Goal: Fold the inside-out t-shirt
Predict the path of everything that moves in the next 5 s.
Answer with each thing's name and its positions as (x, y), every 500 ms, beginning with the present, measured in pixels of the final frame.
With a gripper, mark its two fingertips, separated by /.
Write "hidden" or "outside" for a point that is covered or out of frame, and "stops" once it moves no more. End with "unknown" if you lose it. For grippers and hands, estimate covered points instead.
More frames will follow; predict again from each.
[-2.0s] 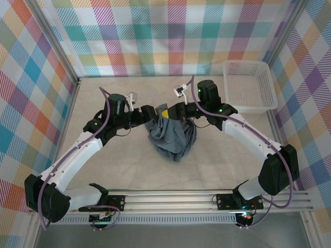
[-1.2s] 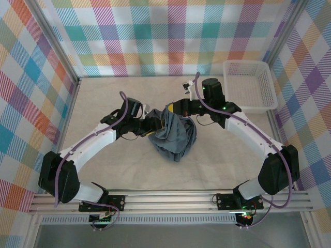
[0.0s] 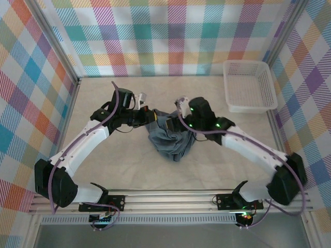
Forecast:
blue-grey t-shirt: (171, 134) (171, 134) (170, 132) (167, 141) (169, 141) (167, 136) (159, 141) (156, 142) stops
robot's left gripper: (156, 118)/(156, 118) (151, 116)/(151, 116) (140, 112)/(140, 112) (107, 111)/(116, 109) (156, 114)/(167, 115) (167, 133)/(167, 133) (116, 132)/(128, 131) (158, 128)/(172, 134) (168, 123)/(168, 123) (159, 107)/(159, 107) (139, 114)/(145, 111)
robot's right gripper: (168, 122)/(177, 116) (173, 124)/(177, 122) (185, 118)/(185, 118) (140, 136)/(141, 135) (186, 106)/(195, 107) (193, 122)/(193, 122) (204, 132)/(210, 134) (183, 131)/(190, 131) (176, 135)/(185, 134) (174, 133)/(175, 133) (170, 134)/(170, 134)

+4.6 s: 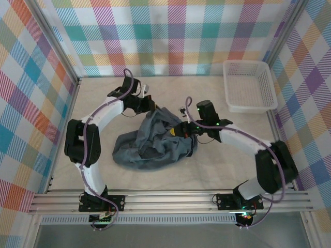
robot's left gripper: (154, 107)/(154, 107) (141, 115)/(145, 113) (162, 128)/(162, 128) (160, 113)/(160, 113) (162, 115)/(162, 115) (139, 125)/(145, 123) (141, 126)/(150, 128) (154, 114)/(154, 114) (155, 113)/(155, 113) (156, 115)/(156, 115) (139, 125)/(142, 123)
robot's right gripper: (171, 132)/(171, 132) (169, 135)/(169, 135) (169, 133)/(169, 133) (177, 141)/(181, 140) (166, 128)/(171, 123) (162, 122)/(162, 121) (164, 119)/(164, 119) (170, 114)/(170, 115) (178, 118)/(181, 119) (168, 127)/(171, 127) (180, 113)/(180, 113)

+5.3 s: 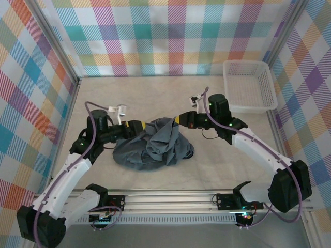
robot's left gripper: (139, 125)/(145, 125) (160, 128)/(171, 132) (157, 118)/(157, 118) (163, 121)/(174, 127) (165, 115)/(176, 121) (161, 114)/(161, 114) (158, 109)/(158, 109) (151, 116)/(151, 116) (153, 114)/(153, 114) (148, 114)/(148, 114) (148, 115)/(148, 115)
robot's right gripper: (176, 119)/(176, 119) (175, 120)/(175, 120) (178, 124)/(178, 124) (178, 125)/(178, 125) (176, 125)/(176, 125) (188, 127)/(189, 126) (182, 133)/(188, 132) (176, 121)/(184, 122) (163, 121)/(175, 122) (179, 130)/(187, 131) (173, 137)/(174, 137)

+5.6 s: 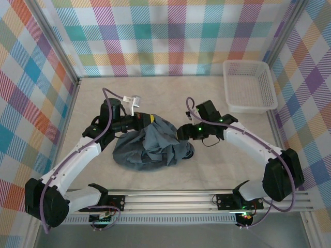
robot's left gripper: (153, 117)/(153, 117) (158, 119)/(158, 119) (145, 118)/(153, 119) (142, 133)/(155, 133) (147, 109)/(147, 109) (153, 109)/(153, 109) (153, 126)/(160, 128) (146, 126)/(156, 128) (146, 125)/(157, 127) (147, 128)/(156, 129) (151, 129)/(155, 129)
robot's right gripper: (178, 136)/(187, 135) (160, 130)/(163, 125) (164, 119)/(164, 119) (165, 117)/(165, 117) (168, 118)/(168, 118) (176, 121)/(176, 121) (188, 135)/(196, 137) (176, 137)/(184, 139) (171, 132)/(173, 133) (176, 133)/(180, 134) (176, 130)/(180, 131)

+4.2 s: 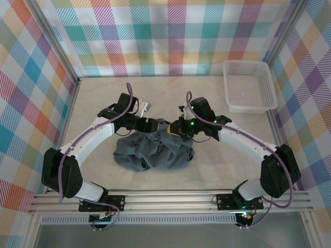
blue-grey t-shirt: (154, 147) (154, 147) (154, 147) (154, 147) (154, 147) (154, 147) (154, 147) (154, 147) (155, 146) (157, 142) (153, 130)
robot's left gripper: (145, 125)/(157, 127) (150, 129)/(154, 129) (152, 130)/(154, 130) (152, 130)/(152, 130) (154, 130)/(154, 130) (154, 130)/(154, 130) (154, 130)/(154, 130) (154, 130)/(154, 130) (137, 128)/(147, 127) (141, 156)/(148, 154) (131, 96)/(131, 96)
robot's right gripper: (168, 131)/(168, 131) (179, 132)/(183, 134) (177, 129)/(178, 129) (180, 121)/(180, 121) (185, 132)/(189, 133) (179, 145)/(186, 142) (176, 148)/(181, 145) (177, 148)/(177, 148) (175, 117)/(175, 117) (175, 115)/(175, 115) (180, 107)/(181, 107)

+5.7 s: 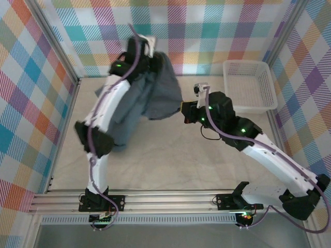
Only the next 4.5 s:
blue-grey t-shirt: (138, 100) (147, 120) (147, 120) (147, 120) (148, 119) (155, 101) (171, 135) (172, 142) stops
robot's left gripper: (153, 58)/(159, 59) (136, 105)/(145, 104) (122, 156)/(126, 151) (125, 157)/(128, 153) (124, 154)/(124, 154) (81, 82)/(81, 82) (102, 85)/(102, 85) (114, 106)/(121, 103) (118, 149)/(124, 145) (124, 145)/(128, 142)
robot's right gripper: (183, 103)/(183, 103) (203, 114)/(203, 114) (196, 116)/(196, 116) (196, 116)/(196, 116) (197, 110)/(197, 110) (246, 71)/(246, 71) (242, 64)/(242, 64) (222, 95)/(222, 95) (216, 100)/(216, 100) (215, 100)/(215, 100)

